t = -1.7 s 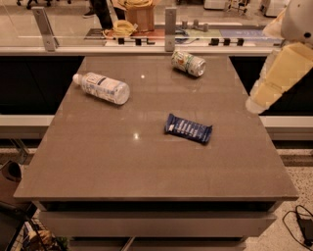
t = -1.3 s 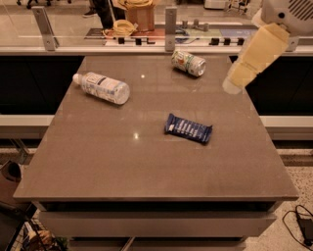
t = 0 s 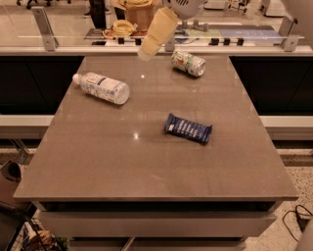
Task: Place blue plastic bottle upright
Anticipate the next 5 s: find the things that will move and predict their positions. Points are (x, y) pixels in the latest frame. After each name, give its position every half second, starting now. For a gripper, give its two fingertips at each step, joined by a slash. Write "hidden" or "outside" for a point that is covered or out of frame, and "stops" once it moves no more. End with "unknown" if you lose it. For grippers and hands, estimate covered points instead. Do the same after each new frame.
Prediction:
robot gripper: (142, 58)/(160, 12) (136, 57)/(154, 10) (122, 64)/(133, 18) (108, 75)/(117, 26) (98, 84)/(125, 29) (90, 92)/(130, 37) (88, 96)/(123, 55) (86, 98)/(121, 61) (83, 101)/(115, 65) (81, 102)/(110, 72) (86, 100)/(105, 78)

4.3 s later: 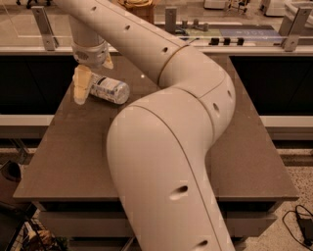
clear plastic water bottle: (103, 88) (102, 88) (99, 89) (98, 89) (98, 89) (101, 87) (108, 79) (112, 70) (113, 60) (115, 51) (118, 50)
robot gripper: (79, 102)/(112, 68) (85, 101)/(107, 77) (88, 97)/(101, 80) (87, 97)/(100, 80) (87, 97)/(100, 80) (90, 94)/(102, 78) (97, 87)/(109, 71) (99, 77)/(109, 61) (101, 66)/(109, 51) (103, 58)/(109, 42) (106, 57)/(111, 40)

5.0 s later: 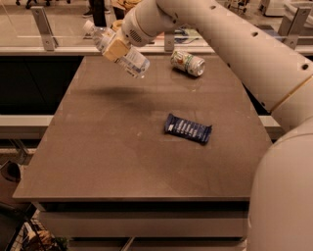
clear plastic water bottle: (118, 50) (115, 56) (110, 56) (104, 53) (98, 50) (97, 55) (96, 61) (100, 65) stops
robot gripper: (106, 57)/(111, 40) (102, 63)/(107, 45) (97, 63)/(103, 44) (91, 61)/(99, 41) (86, 59)/(95, 38) (85, 63)/(94, 43) (84, 68)/(93, 48) (87, 71)/(97, 52) (91, 73)/(100, 54) stops

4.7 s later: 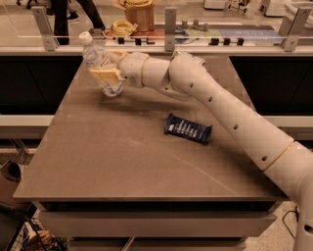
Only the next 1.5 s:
robot gripper: (90, 73)/(99, 54) (88, 72)/(98, 54) (85, 80)/(105, 49) (83, 88)/(113, 43)

